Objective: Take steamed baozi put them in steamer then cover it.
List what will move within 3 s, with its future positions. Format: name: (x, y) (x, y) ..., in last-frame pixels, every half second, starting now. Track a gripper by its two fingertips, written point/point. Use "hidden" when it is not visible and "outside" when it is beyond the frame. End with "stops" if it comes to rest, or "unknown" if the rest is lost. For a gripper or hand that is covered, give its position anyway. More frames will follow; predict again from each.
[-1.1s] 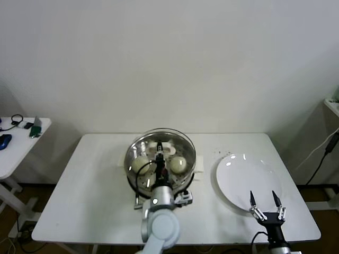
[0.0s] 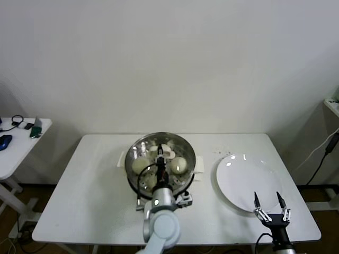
robot's left gripper: (162, 146)/(162, 147) (164, 144)/(165, 149) (158, 138)/(163, 153) (139, 138)/(153, 152) (87, 152)/(112, 159) (73, 179)/(97, 179) (75, 190)/(98, 189)

